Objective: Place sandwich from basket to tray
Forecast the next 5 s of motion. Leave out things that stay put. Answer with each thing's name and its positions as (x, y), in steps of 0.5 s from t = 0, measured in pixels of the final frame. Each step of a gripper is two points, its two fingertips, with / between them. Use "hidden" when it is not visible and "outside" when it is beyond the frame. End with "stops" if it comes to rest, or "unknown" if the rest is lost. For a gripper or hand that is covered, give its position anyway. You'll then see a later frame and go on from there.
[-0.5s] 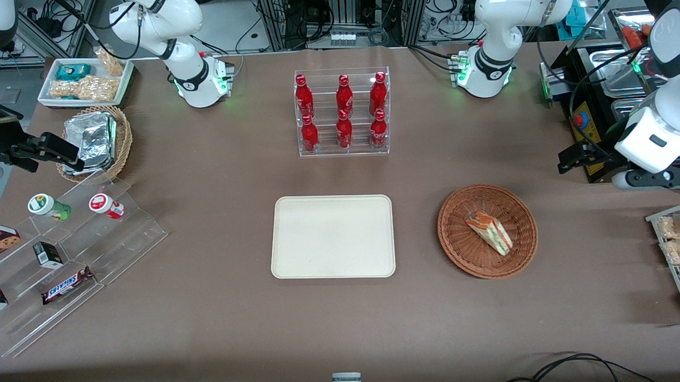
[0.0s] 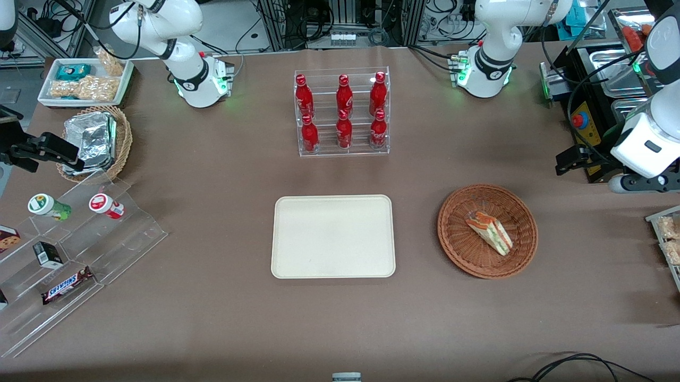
wrapped triangular sandwich: (490, 232) (490, 232) (490, 232) (490, 232) (490, 232) (492, 231) (490, 225) (438, 236) (373, 246) (340, 241) (327, 239)
gripper: (558, 172)/(600, 170) (552, 168)/(594, 167) (529, 185)/(566, 183) (501, 214)/(530, 201) (490, 231)/(507, 208) (487, 232)/(495, 220) (499, 222)/(502, 217) (437, 234)/(442, 231) (365, 236)/(370, 235) (334, 226)/(339, 226) (326, 226)/(332, 227)

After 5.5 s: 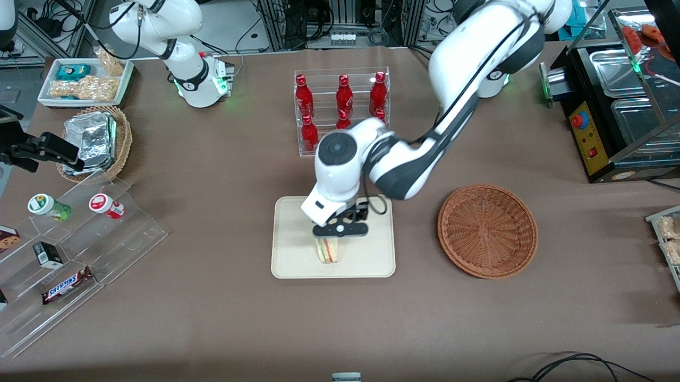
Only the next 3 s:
gripper: (326, 225)/(351, 224) (378, 221)/(413, 212) (443, 222)/(478, 210) (491, 197)/(528, 189) (529, 179)/(569, 173) (549, 161)/(592, 161) unknown

